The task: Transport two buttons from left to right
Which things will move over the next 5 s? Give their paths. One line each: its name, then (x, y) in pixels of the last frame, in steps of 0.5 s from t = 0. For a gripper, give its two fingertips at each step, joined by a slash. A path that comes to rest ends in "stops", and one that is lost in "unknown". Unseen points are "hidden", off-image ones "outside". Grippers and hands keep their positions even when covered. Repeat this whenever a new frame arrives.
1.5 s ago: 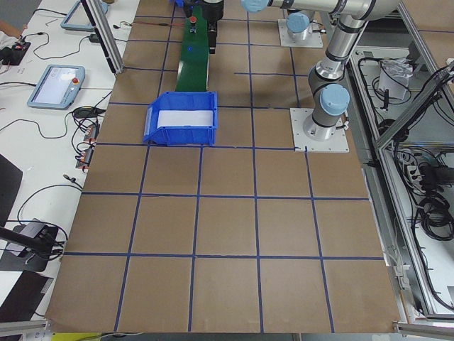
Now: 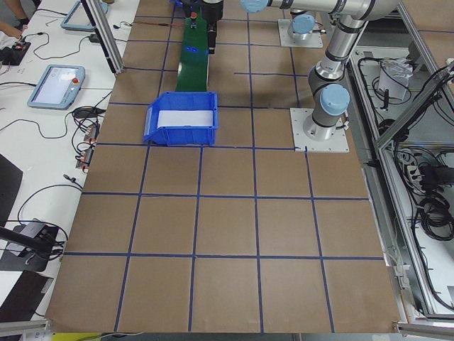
robot's left gripper: (212, 54)/(212, 39) (212, 54)/(212, 39) (213, 55)/(213, 40) (212, 55)/(212, 40) (212, 55)/(212, 40) (212, 55)/(212, 40) (211, 57)/(211, 42) (217, 57)/(216, 43) (219, 58)/(219, 44) (218, 62)/(218, 47) (218, 63)/(218, 48)
robot's right gripper: (198, 10)/(184, 10) (198, 8)/(184, 8) (198, 8)/(184, 7) (198, 8)/(184, 8) (199, 10)/(185, 9) (199, 10)/(185, 10) (200, 11)/(186, 11) (197, 12)/(189, 12) (192, 4)/(187, 4) outside outside

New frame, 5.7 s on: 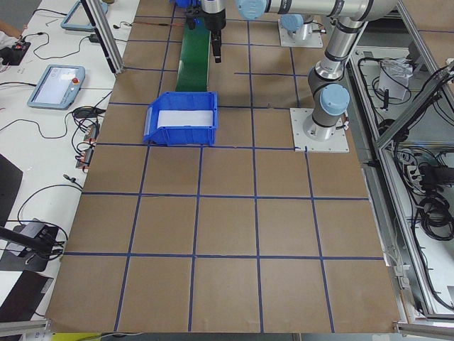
robot's left gripper: (219, 63)/(218, 49) (219, 62)/(218, 48) (219, 62)/(218, 48) (219, 63)/(218, 49) (219, 62)/(219, 48) (221, 63)/(220, 49) (222, 63)/(221, 49) (221, 63)/(220, 49) (214, 57)/(215, 43) stops

